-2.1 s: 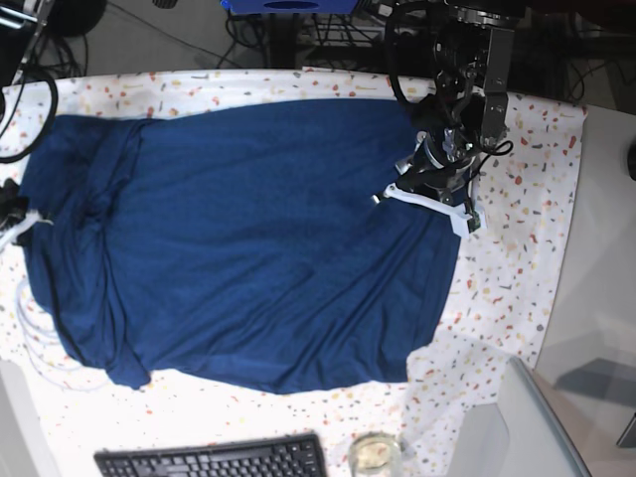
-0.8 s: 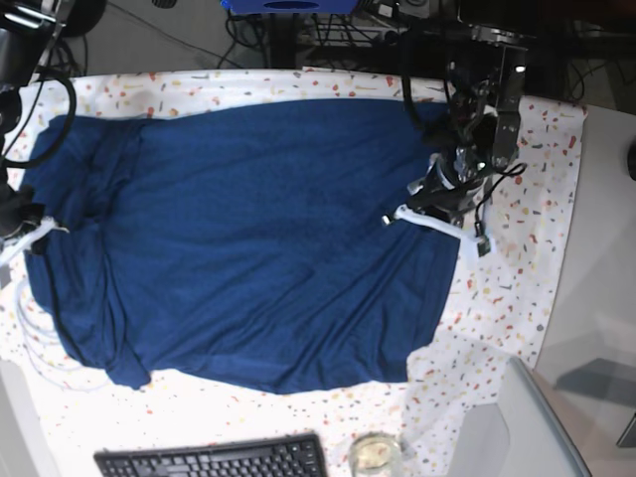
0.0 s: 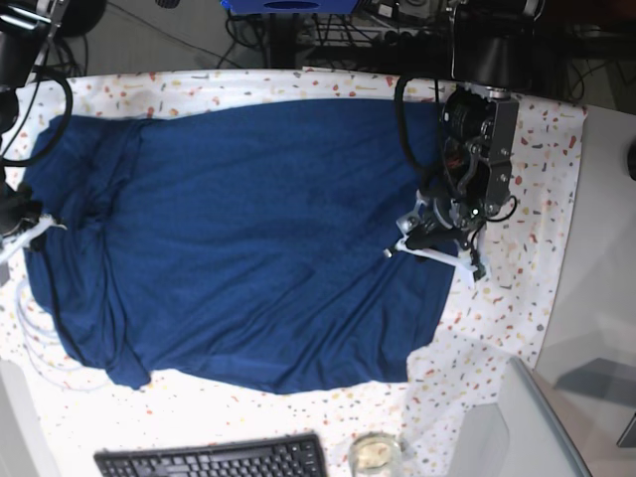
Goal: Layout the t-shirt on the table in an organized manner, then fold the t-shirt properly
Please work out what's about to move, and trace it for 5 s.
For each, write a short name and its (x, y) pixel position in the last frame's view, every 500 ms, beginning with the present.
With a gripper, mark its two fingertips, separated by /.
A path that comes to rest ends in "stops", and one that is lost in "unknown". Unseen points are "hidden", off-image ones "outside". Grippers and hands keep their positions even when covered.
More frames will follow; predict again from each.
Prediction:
robot's left gripper: (439, 236)/(421, 247) (438, 236)/(421, 247) (445, 248)/(427, 260) (447, 245)/(430, 257) (441, 233)/(423, 244) (436, 234)/(418, 245) (439, 219)/(421, 230) (433, 216)/(414, 227) (419, 195)/(402, 206) (409, 205)/(390, 213) (404, 194)/(404, 194)
robot's right gripper: (37, 251)/(37, 251) (37, 251)/(37, 251) (37, 251)/(37, 251) (37, 251)/(37, 251) (37, 251)/(36, 251) (37, 251)/(36, 251) (37, 250)/(37, 250) (37, 250)/(37, 250) (40, 235)/(40, 235) (37, 237)/(37, 236) outside

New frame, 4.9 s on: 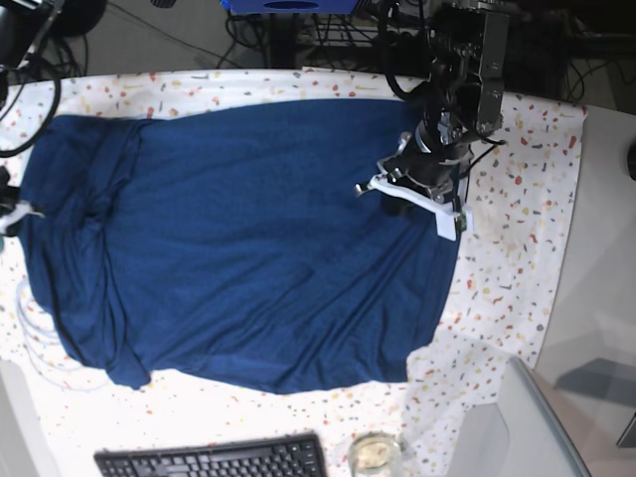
robot's left gripper: (404, 208)/(396, 211) (423, 175)/(423, 176) (426, 182)/(426, 182) (432, 189)/(432, 189) (432, 189)/(432, 189) (453, 188)/(452, 189) (454, 191)/(454, 191) (453, 191)/(453, 191) (453, 189)/(453, 189) (453, 181)/(452, 181) (459, 183)/(459, 183)
robot's right gripper: (14, 236)/(14, 236) (26, 263)/(26, 262) (56, 257)/(37, 254) (95, 311)/(66, 309) (100, 295)/(86, 294) (109, 311)/(108, 311) (166, 281)/(165, 281) (117, 300)/(89, 301) (124, 267)/(113, 267) (135, 249)/(131, 249) (184, 215)/(183, 216)

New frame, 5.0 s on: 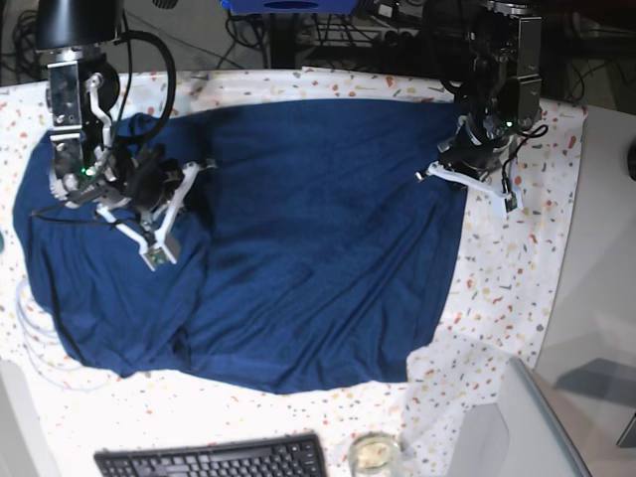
robot's left gripper: (459, 183)/(459, 184) (459, 191)/(459, 192) (473, 189)/(473, 190) (553, 152)/(553, 153) (594, 139)/(594, 139) (583, 126)/(583, 126) (516, 105)/(514, 106) (512, 122)/(474, 143) (480, 125)/(444, 146) (459, 129)/(457, 130) (461, 134)/(460, 135)
robot's right gripper: (188, 212)/(187, 213) (189, 254)/(166, 262) (179, 317)/(160, 317) (190, 302)/(188, 303) (352, 221)/(350, 223) (401, 188)/(377, 218) (110, 235)/(68, 235) (65, 202)/(28, 200) (54, 201)/(19, 197) (39, 184)/(5, 170) (63, 178)/(33, 162)

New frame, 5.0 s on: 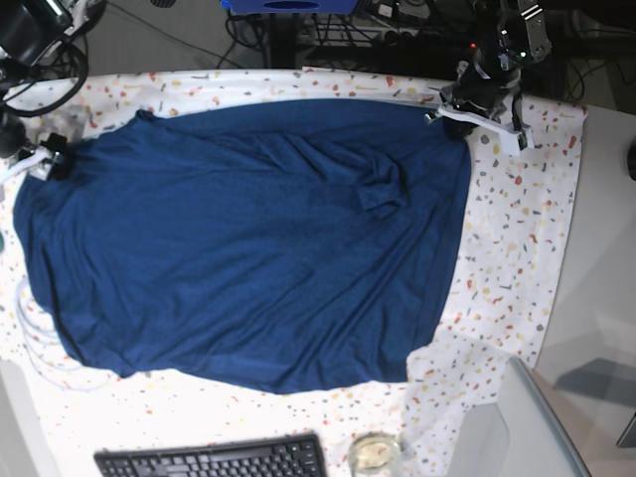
dark blue t-shirt: (247, 242) (247, 242) (245, 219) (247, 219) (248, 224) (248, 234) (248, 240) (248, 244) stops
robot's left gripper: (460, 132)/(458, 133) (465, 133)/(464, 134) (501, 124)/(499, 124) (488, 120)/(486, 121) (471, 158)/(469, 159) (465, 183)/(463, 184) (471, 205)/(470, 207) (468, 203)/(467, 205) (491, 196)/(461, 227) (550, 159)/(523, 193) (531, 125)/(531, 125)
robot's right gripper: (61, 179)/(31, 164) (44, 171)/(42, 170) (8, 142)/(6, 142) (25, 146)/(24, 146) (33, 187)/(32, 187) (34, 203)/(32, 203) (24, 217)/(23, 216) (26, 215)/(25, 214) (44, 237)/(10, 235) (138, 214)/(111, 227) (165, 195)/(165, 195)

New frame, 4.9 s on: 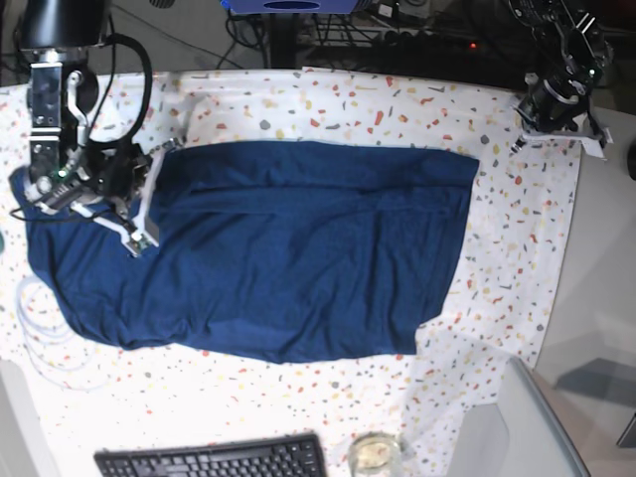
dark blue t-shirt: (248, 247) (248, 249) (248, 249) (248, 249) (248, 249) (248, 248) (249, 249) (259, 232) (269, 212) (272, 196) (273, 193)
robot's left gripper: (537, 132)/(537, 132) (524, 126)/(524, 126) (505, 129)/(483, 151) (460, 168)/(437, 188) (443, 171)/(442, 171) (448, 169)/(447, 170) (456, 172)/(455, 173) (487, 170)/(486, 170) (492, 144)/(491, 145) (502, 130)/(501, 131) (509, 119)/(488, 135)
robot's right gripper: (159, 191)/(159, 191) (152, 219)/(152, 219) (122, 246)/(98, 249) (29, 223)/(7, 216) (30, 195)/(9, 172) (59, 207)/(42, 181) (33, 201)/(33, 201) (24, 197)/(24, 196) (53, 143)/(52, 142) (57, 116)/(56, 116) (39, 144)/(18, 127)

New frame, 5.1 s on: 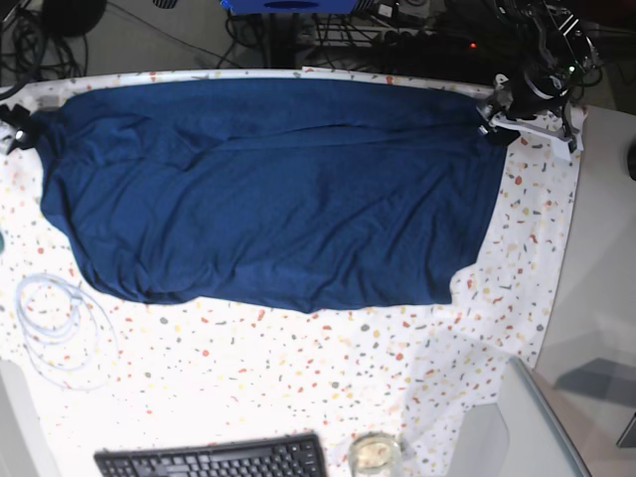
dark blue t-shirt: (273, 193) (273, 193) (273, 193) (273, 193) (273, 193) (274, 192) (276, 191) (281, 188) stops
robot's left gripper: (521, 117)/(494, 138) (565, 137)/(563, 138) (553, 122)/(553, 122) (547, 119)/(546, 119) (547, 119)/(547, 120) (546, 120)/(546, 120) (548, 139)/(547, 139) (548, 138)/(548, 138) (551, 137)/(551, 137) (551, 120)/(550, 120) (551, 120)/(551, 120)
robot's right gripper: (30, 148)/(8, 131) (83, 298)/(54, 292) (135, 314)/(105, 312) (155, 319)/(125, 318) (151, 311)/(136, 311) (131, 316)/(130, 315) (124, 306)/(124, 306) (152, 195)/(152, 195) (178, 242)/(140, 256) (201, 260)/(165, 276) (163, 276)/(163, 276)

